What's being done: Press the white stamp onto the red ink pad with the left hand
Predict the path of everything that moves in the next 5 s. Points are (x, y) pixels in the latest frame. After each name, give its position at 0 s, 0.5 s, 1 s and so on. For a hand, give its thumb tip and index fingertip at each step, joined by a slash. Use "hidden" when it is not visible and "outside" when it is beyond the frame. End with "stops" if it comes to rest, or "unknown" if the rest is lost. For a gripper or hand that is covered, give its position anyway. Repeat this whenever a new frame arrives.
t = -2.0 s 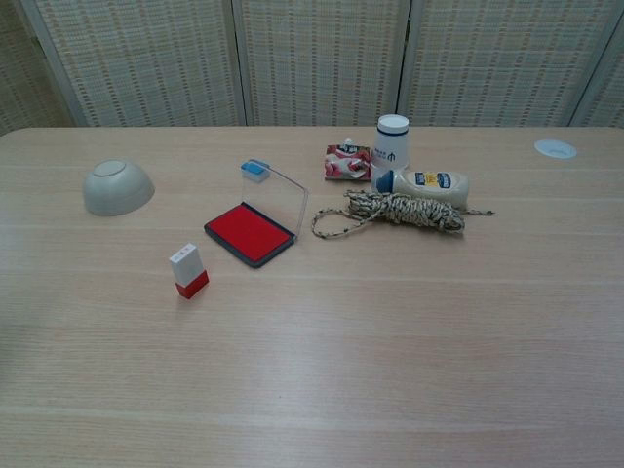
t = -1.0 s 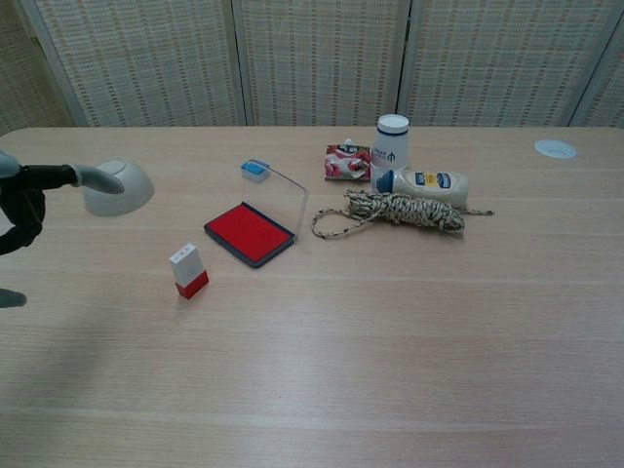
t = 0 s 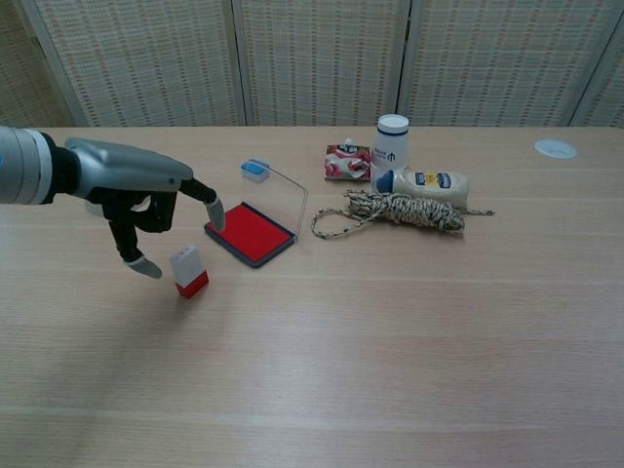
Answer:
white stamp with red base: (189, 271) (189, 271) (189, 271) (189, 271) (185, 273) (184, 267) (192, 248) (213, 230) (228, 218) (240, 212) (245, 217)
left robot hand: (160, 275)/(220, 228) (167, 280)/(214, 243) (171, 282)/(208, 252) (172, 282)/(203, 255) (173, 282)/(197, 257) (174, 275)/(195, 249) (181, 256)/(201, 229) (205, 237)/(224, 212) (222, 223)/(239, 201) (235, 217)/(250, 195) (242, 223)/(256, 201)

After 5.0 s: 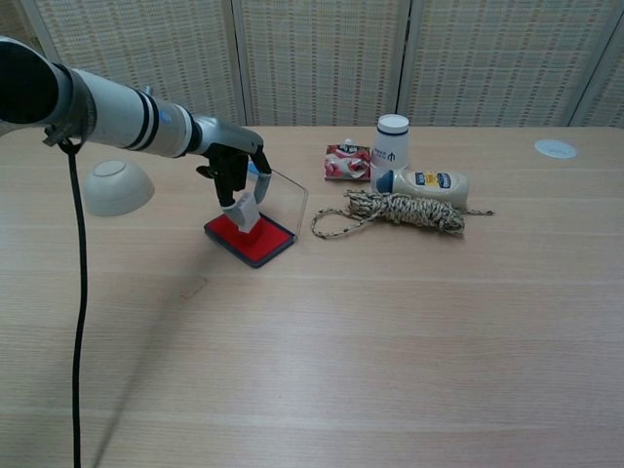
white stamp with red base: (246, 217) (245, 223) (242, 219) (226, 212) (207, 243) (209, 264) (207, 271) stops
left robot hand: (243, 223)/(256, 202) (243, 230)/(256, 209) (238, 226)/(254, 204) (218, 217)/(237, 192) (198, 252)/(217, 225) (201, 272)/(220, 245) (199, 280)/(217, 253) (198, 280)/(221, 252) (161, 243)/(193, 193) (84, 175)/(125, 81) outside

